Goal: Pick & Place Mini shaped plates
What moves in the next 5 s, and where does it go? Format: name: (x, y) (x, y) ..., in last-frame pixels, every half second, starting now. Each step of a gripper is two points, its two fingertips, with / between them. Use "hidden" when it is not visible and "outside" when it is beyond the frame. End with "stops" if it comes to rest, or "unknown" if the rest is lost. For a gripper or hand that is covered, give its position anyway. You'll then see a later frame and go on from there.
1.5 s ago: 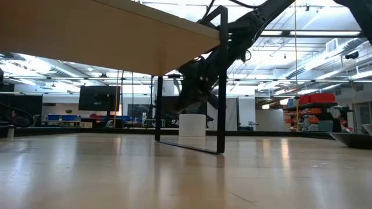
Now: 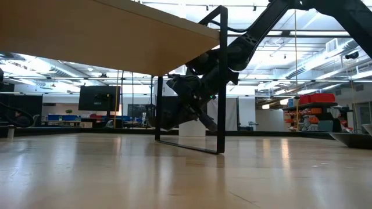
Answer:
small round metal dish: (159, 122) (157, 129) (156, 133) stops
robot's left gripper: (91, 32)/(91, 31) (90, 32)/(90, 31) (90, 32)/(90, 32) (90, 32)/(90, 32) (90, 32)/(90, 31) (115, 44)/(114, 44) (131, 79)/(129, 79) (133, 107)/(121, 111) (146, 120)/(135, 124) (153, 128)/(139, 133) (152, 134)/(140, 139)
robot's right gripper: (168, 127)/(168, 127) (168, 128)/(167, 126) (168, 127)/(162, 119) (167, 128)/(162, 117) (173, 107)/(170, 100) (197, 70)/(197, 71) (210, 26)/(212, 34) (214, 14)/(217, 26) (215, 17)/(218, 28) stops

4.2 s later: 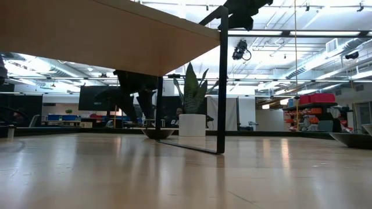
small round metal dish: (158, 134) (158, 134) (158, 134) (157, 134) (155, 125) (147, 82) (138, 32) (133, 1) hidden hidden hidden
robot's left gripper: (151, 122)/(139, 127) (153, 133)/(139, 139) (151, 135)/(141, 139) (146, 136)/(146, 137) (144, 128)/(144, 128) (139, 104)/(138, 104) (124, 68)/(124, 68) outside outside outside outside

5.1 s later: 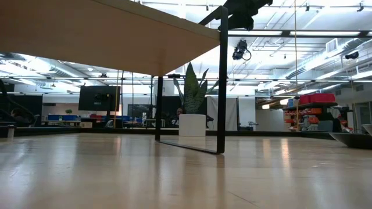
robot's left gripper: outside outside outside outside outside (133, 17)/(128, 11) (124, 22)/(120, 17) (125, 23)/(122, 18) stops
robot's right gripper: (215, 19)/(219, 29) (215, 18)/(218, 29) (223, 29)/(226, 38) (261, 48)/(260, 58) (294, 66)/(294, 75) (330, 100)/(328, 104) (357, 125)/(346, 126) (331, 128)/(327, 129) (355, 141)/(351, 140) (358, 141)/(356, 141) (360, 140)/(359, 140)

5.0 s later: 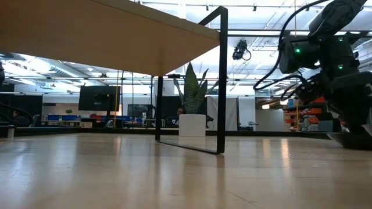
dark oblong mini plate: (353, 141) (278, 107) (217, 89) (176, 90) (156, 102) (146, 121) (146, 125) (142, 133) stops
robot's left gripper: (123, 25)/(120, 20) (123, 25)/(120, 21) (123, 25)/(120, 21) (123, 25)/(120, 21) (122, 26)/(119, 21) (123, 26)/(119, 21) (123, 25)/(119, 21) (122, 26)/(119, 22) (110, 19)/(106, 15) (110, 27)/(107, 23) (111, 55)/(109, 54)
robot's right gripper: (359, 140)/(359, 140) (301, 110)/(301, 110) (228, 85)/(228, 85) (195, 100)/(195, 100) (168, 106)/(168, 106) (160, 124)/(160, 124) (162, 127)/(162, 127) (158, 124)/(163, 129) (152, 77)/(158, 90) (196, 42)/(197, 47) (227, 19)/(227, 21)

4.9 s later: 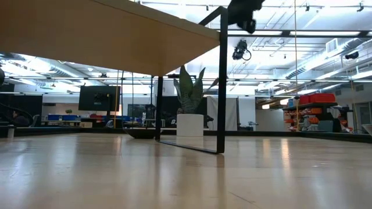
dark oblong mini plate: (142, 133) (142, 133) (142, 133) (142, 133) (142, 133) (142, 133) (144, 134) (145, 133) (142, 113) (140, 93) hidden
robot's left gripper: (111, 46)/(108, 44) (113, 74)/(111, 74) (117, 109)/(124, 104) (125, 125)/(138, 119) (128, 138)/(141, 133) (134, 141)/(145, 136) (136, 141)/(143, 138) (139, 140)/(141, 139) (138, 132)/(138, 132) (136, 87)/(136, 86) (132, 38)/(132, 38)
robot's right gripper: (221, 23)/(222, 26) (230, 15)/(230, 17) stops

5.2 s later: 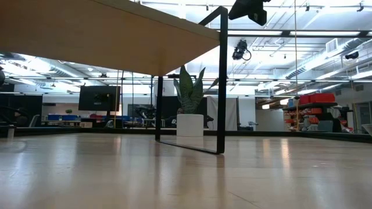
robot's left gripper: (124, 9)/(124, 9) outside outside (36, 0)/outside (40, 10)/(30, 1) (45, 9)/outside outside (137, 21)/(132, 15) (133, 26)/(128, 19) (132, 26)/(128, 20) (133, 30)/(130, 24)
robot's right gripper: (230, 17)/(230, 19) (230, 17)/(230, 19) (230, 17)/(230, 19) (230, 17)/(230, 19) (230, 17)/(230, 19) (230, 17)/(230, 19) (242, 24)/(242, 26) (266, 34)/(266, 36) (344, 76)/(336, 84) outside outside

